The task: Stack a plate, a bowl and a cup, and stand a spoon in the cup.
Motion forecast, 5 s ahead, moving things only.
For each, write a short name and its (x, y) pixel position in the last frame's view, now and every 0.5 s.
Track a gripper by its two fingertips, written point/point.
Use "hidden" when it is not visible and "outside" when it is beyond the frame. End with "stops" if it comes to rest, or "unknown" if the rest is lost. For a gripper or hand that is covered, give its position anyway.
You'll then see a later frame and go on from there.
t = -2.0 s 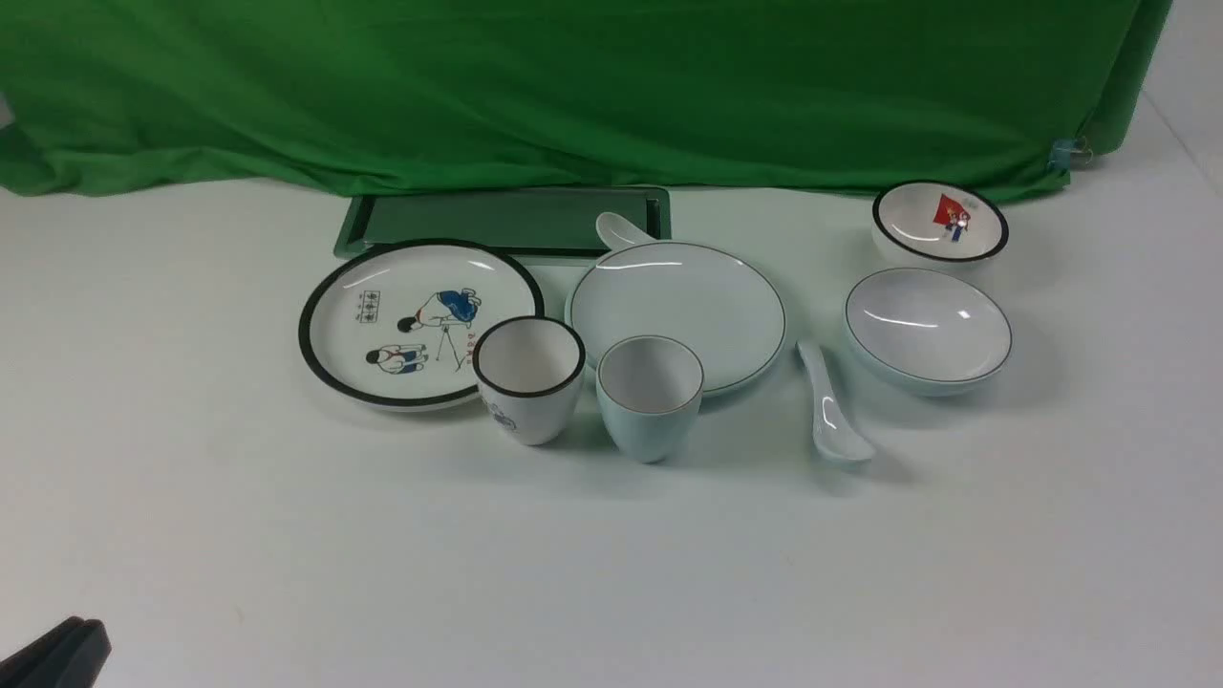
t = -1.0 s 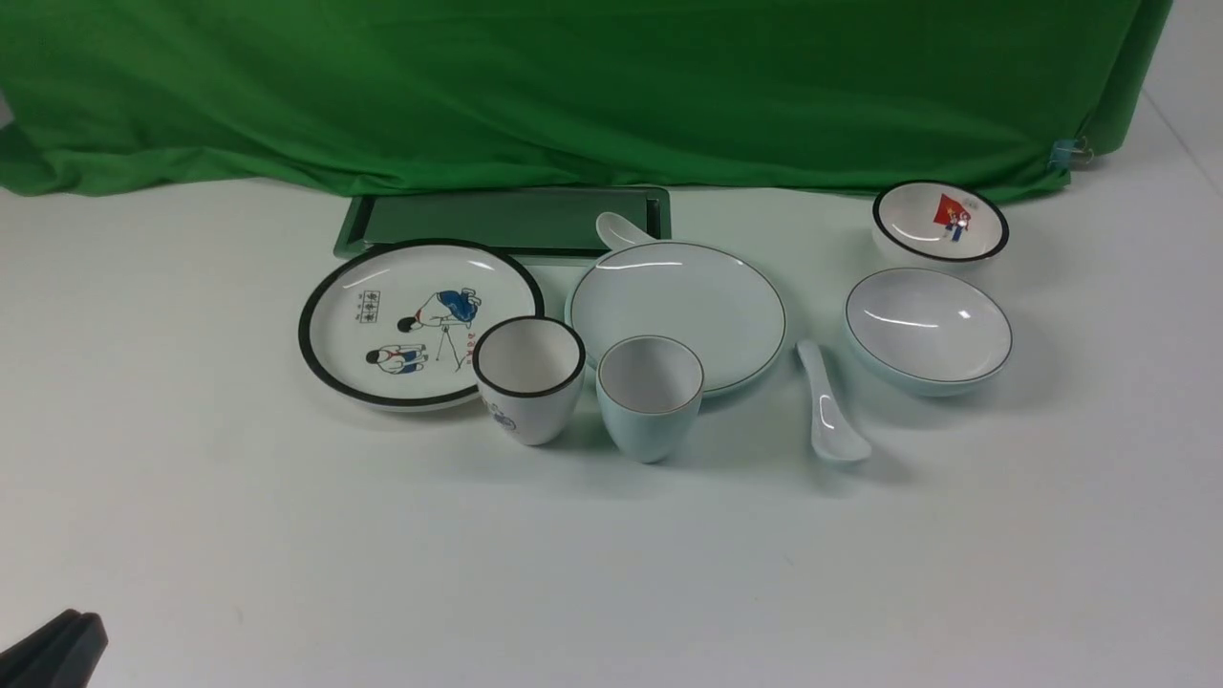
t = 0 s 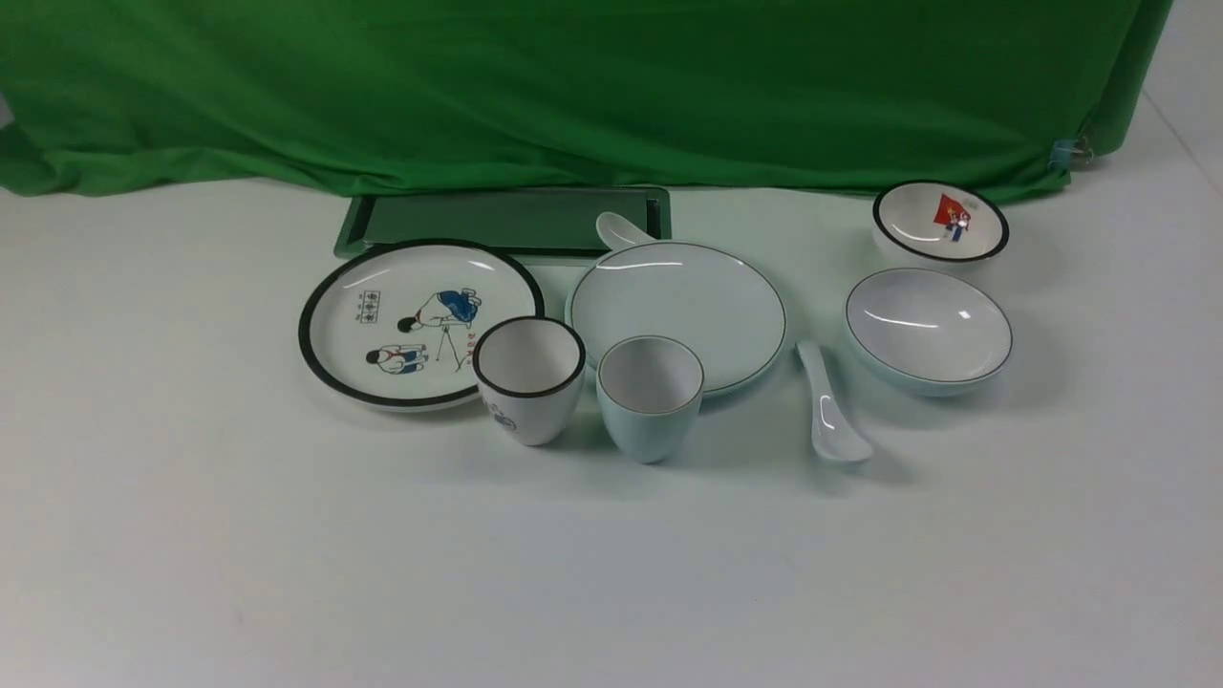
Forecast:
pale blue bowl: (929, 333) (929, 333) (929, 333) (908, 329) (692, 229) (674, 289) (675, 296) (680, 301) stops
pale blue cup: (650, 398) (650, 398) (650, 398) (650, 398) (650, 398) (650, 398) (650, 398) (657, 378) (680, 318) (694, 281) (696, 277)
pale blue ceramic spoon: (833, 405) (833, 405) (833, 405) (833, 405) (833, 405) (833, 405) (833, 405) (833, 405) (833, 405) (833, 405) (809, 367)
robot's left gripper: outside (295, 283)/(296, 284) (370, 341)/(371, 341) (370, 344)/(372, 344) (424, 373)/(425, 373) (535, 343)/(541, 345) (608, 311)/(656, 339) (655, 371)/(659, 374) (678, 190)/(682, 192) (657, 254)/(678, 264) (566, 96)/(630, 130)
robot's right gripper: outside (1207, 381)/(1221, 379) (970, 285)/(1033, 277) (975, 312)/(984, 310) (763, 192)/(771, 190) (735, 259)/(747, 256) (795, 239)/(834, 226) (839, 250)/(880, 239) (850, 259)/(890, 246) (862, 297)/(903, 283) (799, 398)/(858, 377)

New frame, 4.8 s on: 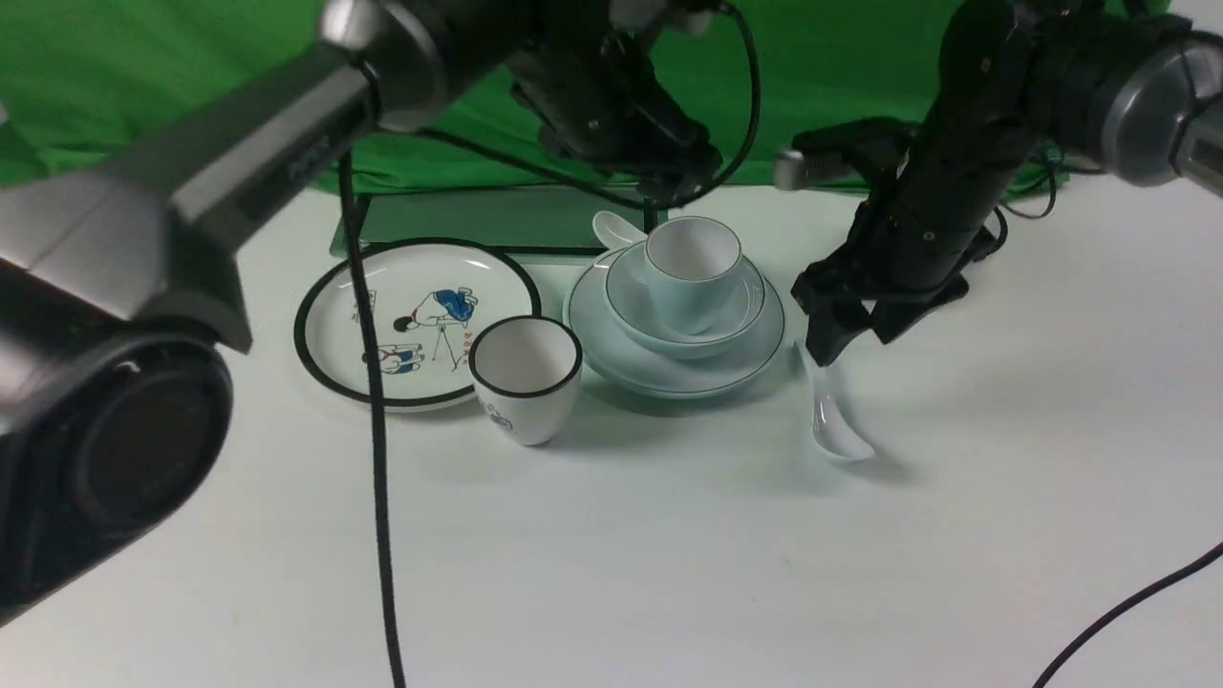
pale blue ceramic spoon: (833, 405) (772, 309) (710, 213) (661, 149) (663, 216) stops
robot's left gripper: (627, 165)/(687, 195) outside (227, 114)/(264, 129) (142, 498)/(142, 498) (163, 428)/(163, 428) (163, 425)/(164, 426) (164, 429)/(164, 430) (164, 429)/(164, 430) (164, 428)/(165, 428) (170, 397)/(171, 398) (158, 423)/(159, 424)
robot's right gripper: (819, 350)/(875, 330) (787, 407)/(836, 388) (820, 366)/(841, 356) (629, 127)/(651, 113) (642, 172)/(671, 150) outside (1171, 512)/(1174, 509) (1159, 583)/(1162, 581) outside outside outside

